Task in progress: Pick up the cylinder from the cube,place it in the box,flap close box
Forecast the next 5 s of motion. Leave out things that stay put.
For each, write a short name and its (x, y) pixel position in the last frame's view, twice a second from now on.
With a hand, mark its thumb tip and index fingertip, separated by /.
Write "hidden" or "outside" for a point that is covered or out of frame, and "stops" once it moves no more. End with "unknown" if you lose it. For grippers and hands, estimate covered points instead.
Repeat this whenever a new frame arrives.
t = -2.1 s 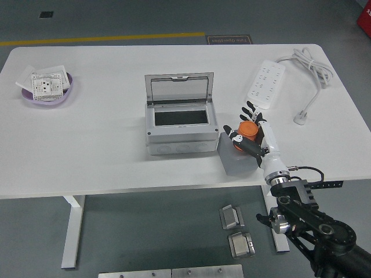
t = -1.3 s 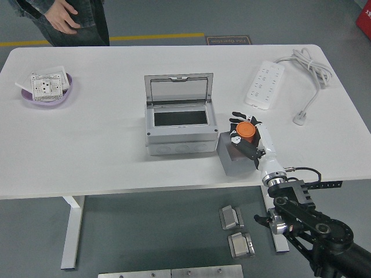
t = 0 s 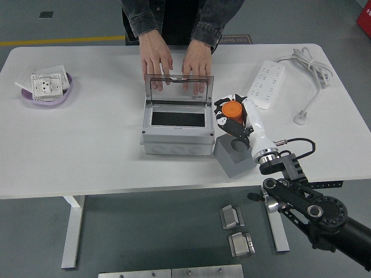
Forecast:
orange cylinder: (234, 116) (187, 109) (183, 106) (183, 106) (183, 107) (188, 119) (188, 119) hidden hidden hidden hidden
black and white robot hand: (220, 116)/(215, 104) (173, 115)/(166, 105) (169, 113)/(162, 105) (170, 114)/(163, 108) (169, 115)/(160, 100) (165, 120)/(160, 94) (164, 120)/(160, 90) (154, 113)/(151, 81) (162, 87)/(161, 52) (171, 84)/(174, 50) (168, 93)/(169, 62)
human hand on the left: (172, 69)/(169, 84) (172, 72)/(170, 88) outside outside outside (179, 58)/(176, 77) (170, 76)/(169, 92) (170, 75)/(168, 92) (171, 73)/(169, 87) stops
human hand on the right: (183, 72)/(185, 90) (184, 71)/(187, 90) (185, 69)/(188, 89) (185, 69)/(187, 90) (185, 69)/(187, 90) (185, 69)/(188, 90) (186, 69)/(188, 91) (186, 69)/(188, 92) (187, 70)/(188, 96) stops

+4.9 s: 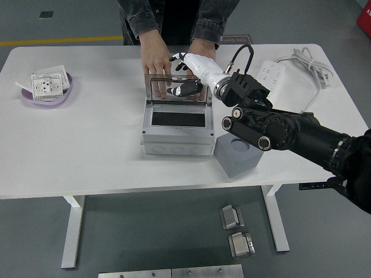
gray box with transparent lid: (178, 115) (178, 117) (178, 122) stops
black and white robot hand: (168, 90)/(170, 60) (168, 103)/(168, 72) (168, 115)/(167, 82) (166, 131)/(163, 98) (178, 130)/(179, 97) (219, 103)/(228, 71) (269, 67)/(286, 39) (277, 58)/(293, 34) (279, 54)/(291, 37) (288, 70)/(280, 45) (306, 59)/(278, 46)
human hand on the left: (171, 72)/(169, 86) (171, 69)/(170, 83) (173, 66)/(172, 83) (176, 64)/(173, 85) (174, 50)/(174, 64) (77, 9)/(70, 17) outside outside outside outside outside
human hand on the right: (187, 71)/(187, 97) (186, 69)/(187, 96) (188, 69)/(188, 93) (189, 70)/(187, 92) (188, 69)/(187, 92) (168, 41)/(180, 39) outside outside outside outside outside

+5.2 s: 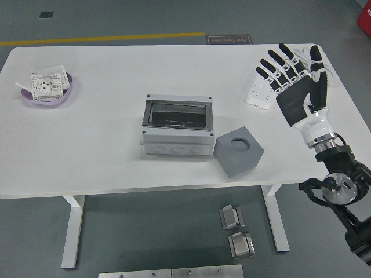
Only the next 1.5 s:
black and white robot hand: (314, 47)/(281, 45) (328, 47)/(280, 42) (344, 48)/(282, 38) (343, 48)/(281, 39)

